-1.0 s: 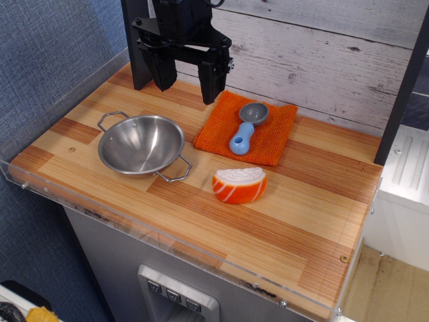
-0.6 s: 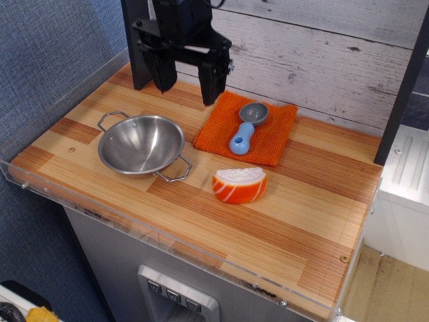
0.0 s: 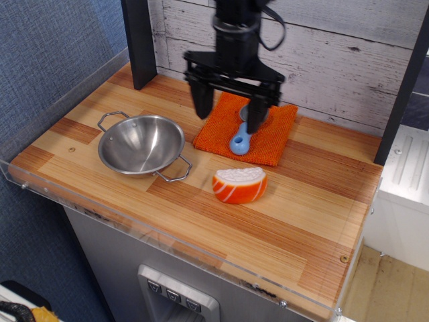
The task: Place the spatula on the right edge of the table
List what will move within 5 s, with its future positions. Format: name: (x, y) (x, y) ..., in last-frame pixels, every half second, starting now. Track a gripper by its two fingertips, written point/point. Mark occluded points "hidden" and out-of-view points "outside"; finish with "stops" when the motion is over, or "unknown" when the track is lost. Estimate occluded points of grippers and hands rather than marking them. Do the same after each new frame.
orange cloth: (246, 128) (246, 128) (247, 129) (252, 129) (253, 133) (244, 132) stops
black robot gripper: (203, 118)/(252, 133) (218, 131)/(264, 143) (227, 144)/(271, 154) (235, 144)/(267, 151) (238, 148)/(263, 152) (225, 146)/(264, 152) (230, 139)/(255, 143) (234, 139)/(244, 142) (229, 141)/(245, 143) (216, 139)/(259, 144) (212, 138)/(257, 143)

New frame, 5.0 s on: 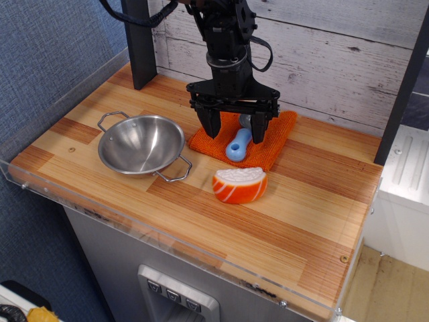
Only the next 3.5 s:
gray scoop with blue handle: (246, 135) (245, 135) (241, 134) (246, 123) (272, 143) (285, 218) (269, 220) (267, 223)
black robot gripper: (212, 138)/(257, 143) (216, 141)/(253, 147) (227, 143)/(246, 148) (231, 132)/(251, 137) (258, 151)/(280, 158) (270, 230)/(292, 241) (251, 233)/(280, 246) (241, 208)/(292, 225)

